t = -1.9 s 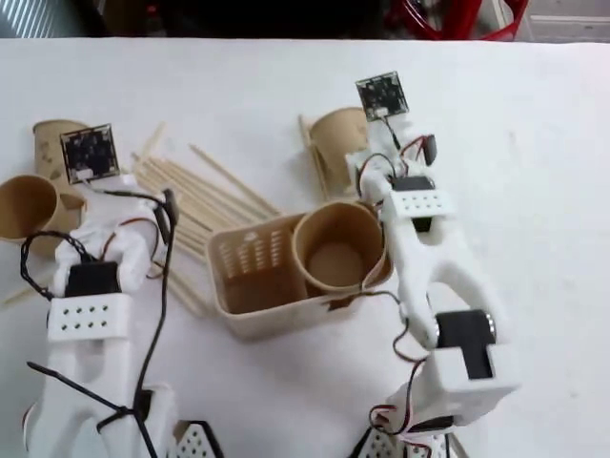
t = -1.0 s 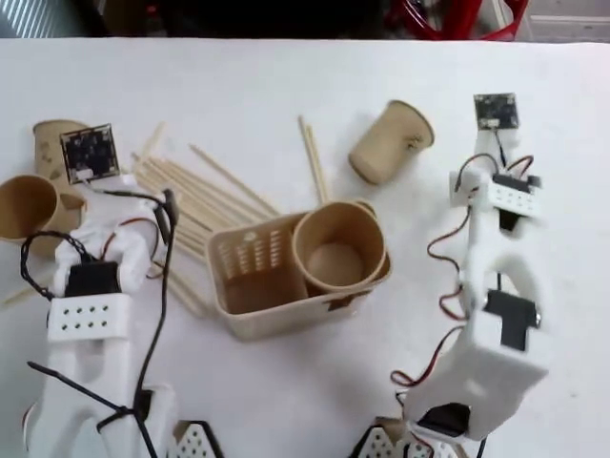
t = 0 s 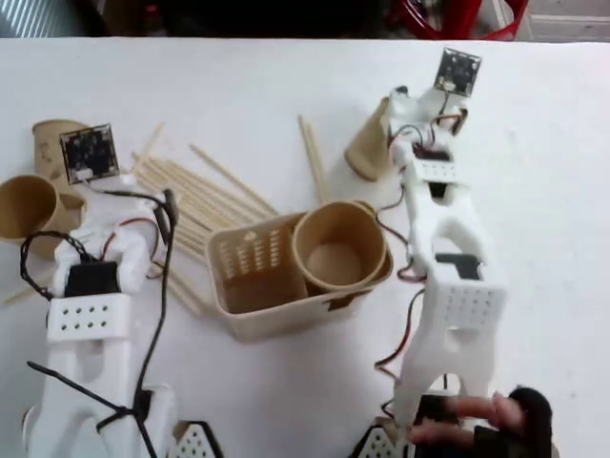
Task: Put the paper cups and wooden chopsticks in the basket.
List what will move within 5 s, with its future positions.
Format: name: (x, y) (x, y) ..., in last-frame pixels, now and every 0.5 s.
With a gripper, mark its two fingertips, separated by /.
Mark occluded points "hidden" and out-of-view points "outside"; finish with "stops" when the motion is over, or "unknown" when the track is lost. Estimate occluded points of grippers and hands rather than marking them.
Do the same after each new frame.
brown paper cup: (387, 139) (393, 156) (389, 219) (391, 238) (391, 236) (392, 226) (396, 230) (401, 236) (403, 240) (402, 241) (394, 246)
beige plastic basket: (297, 270) (297, 270) (297, 270) (297, 270) (297, 270) (297, 270) (297, 270) (297, 270) (297, 270) (295, 271) (284, 275)
brown paper cup: (338, 248) (338, 248) (338, 248) (338, 248) (338, 248) (338, 248) (338, 248) (338, 248) (338, 248) (336, 249) (325, 251)
right gripper: (399, 124)/(429, 139) (430, 135)/(454, 146) (459, 201)/(484, 207) (477, 186)/(502, 191) (421, 239)/(448, 234) (407, 229)/(431, 225) (416, 233)/(434, 231) (439, 241)/(460, 238) (448, 240)/(478, 236) (428, 234)/(455, 228) (417, 242)/(445, 232)

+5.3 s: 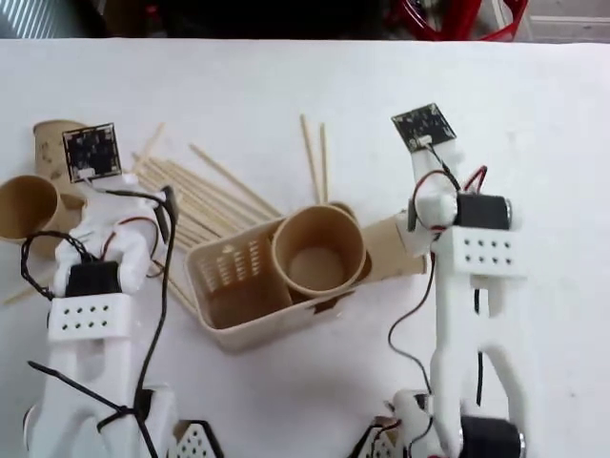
brown paper cup: (389, 249) (389, 249) (389, 249) (381, 253) (381, 253) (382, 253) (395, 250) (444, 242) (444, 242) (485, 244) (523, 249)
right gripper: (411, 246)/(438, 235) (391, 259)/(419, 246) (385, 257)/(410, 246) (405, 251)/(427, 243) (387, 253)/(414, 241) (378, 254)/(407, 240) (415, 256)/(432, 249) (484, 256)/(500, 256) (437, 238)/(473, 231) (497, 242)/(524, 241) (540, 245)/(559, 247)

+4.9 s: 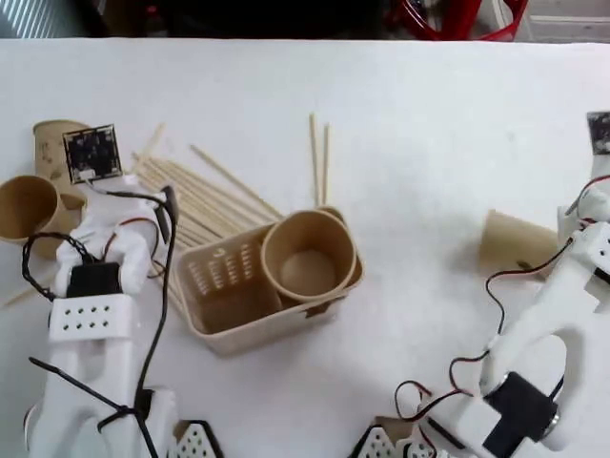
brown paper cup: (519, 246) (543, 263) (536, 265) (530, 267) (532, 272) (540, 281) (524, 263) (449, 212) (355, 248) (308, 248) (313, 238)
right gripper: (550, 246)/(568, 250) (478, 240)/(508, 227) (486, 250)/(515, 232) (495, 260)/(521, 238) (503, 264)/(525, 247) (526, 263)/(539, 254) (545, 245)/(557, 242) (493, 195)/(507, 195) (400, 216)/(414, 214) (344, 214)/(356, 211) (341, 226)/(354, 220)

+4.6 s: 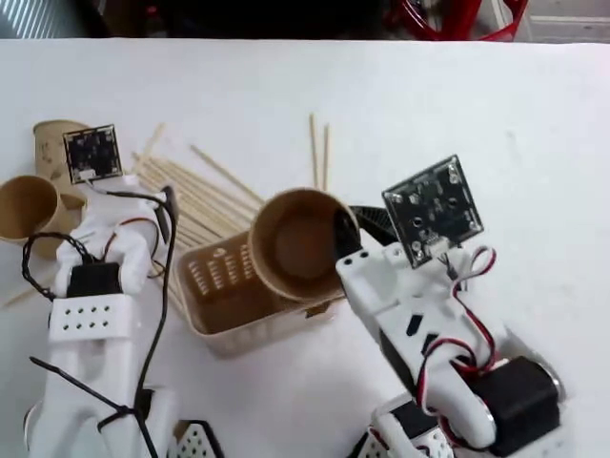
brown paper cup: (305, 244) (315, 237) (323, 231) (342, 222) (412, 204) (437, 204) stops
brown paper cup: (35, 216) (35, 216) (35, 216) (35, 216) (35, 216) (35, 216) (35, 216) (35, 216) (35, 216) (35, 216) (22, 206)
beige plastic basket: (268, 281) (273, 276) (277, 270) (297, 258) (367, 233) (391, 235) stops
brown paper cup: (309, 256) (316, 247) (322, 239) (341, 229) (410, 210) (435, 210) stops
wooden chopstick: (316, 180) (316, 180) (316, 180) (316, 177) (315, 166) stops
wooden chopstick: (325, 192) (325, 192) (325, 192) (331, 189) (349, 179) stops
left gripper: (116, 227)/(132, 227) (116, 227)/(132, 227) (116, 227)/(132, 227) (116, 227)/(132, 227) (116, 227)/(132, 227) (116, 227)/(132, 227) (116, 227)/(132, 227) (61, 227)/(78, 223) outside (2, 221)/(19, 206) (1, 210)/(9, 199)
right gripper: (339, 211)/(352, 207) (341, 228)/(354, 222) (343, 241)/(356, 232) (363, 230)/(376, 223) (430, 214)/(445, 210) (453, 212)/(474, 210) (454, 228)/(488, 224) (457, 265)/(497, 258) (443, 310)/(475, 303) (447, 336)/(476, 336) (449, 349)/(475, 352)

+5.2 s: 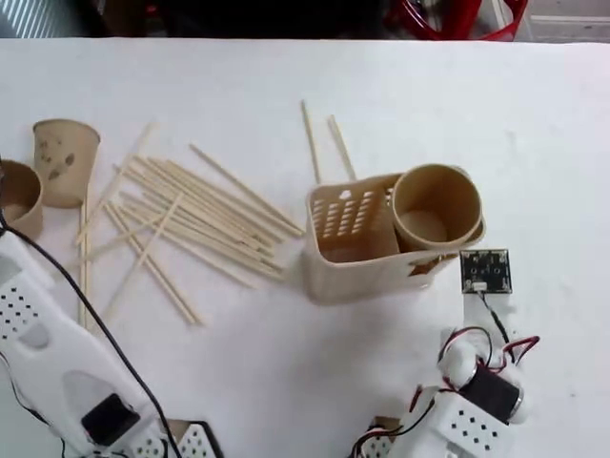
brown paper cup: (12, 200) (13, 95) (396, 210) (450, 242) (442, 219) (445, 214) (444, 212) (438, 205) stops
brown paper cup with leaf print: (66, 163) (66, 163) (66, 163) (66, 163) (66, 163) (66, 163) (66, 163) (66, 163) (66, 163) (66, 163) (53, 172)
left gripper: (0, 202)/(3, 195) (0, 116)/(4, 113) (353, 194)/(362, 202) (414, 216)/(422, 224) (406, 201)/(415, 210) (403, 195)/(421, 212) (409, 184)/(433, 208) (372, 161)/(398, 182) (144, 120)/(178, 122) (36, 139)/(67, 134) (19, 187)/(45, 182)
right gripper: (445, 354)/(470, 357) (486, 363)/(505, 372) (494, 376)/(512, 387) (489, 367)/(508, 377) (489, 367)/(508, 377) (489, 367)/(508, 377) (489, 367)/(508, 377) (488, 367)/(507, 377) (485, 365)/(504, 375) stops

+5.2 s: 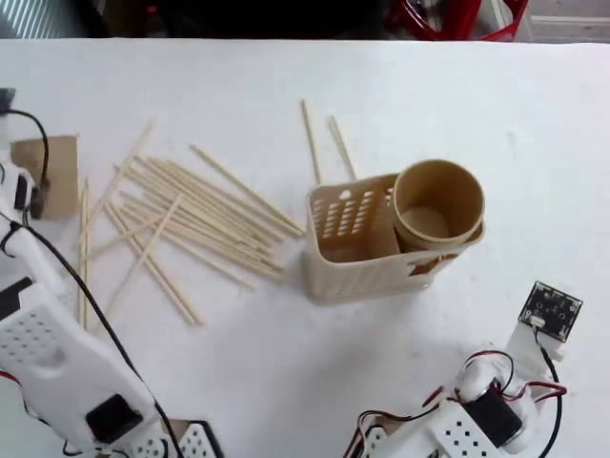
brown paper cup with leaf print: (45, 177) (42, 195) (46, 192) (50, 189) (81, 188) (221, 194) (361, 199) (430, 223) (446, 216) (449, 202) (442, 198)
left gripper: (15, 203)/(40, 198) outside outside outside (50, 189)/(67, 181) (186, 180)/(200, 180) (323, 171)/(334, 179) (398, 190)/(408, 198) (414, 191)/(426, 201) (419, 183)/(436, 197) (422, 163)/(451, 185)

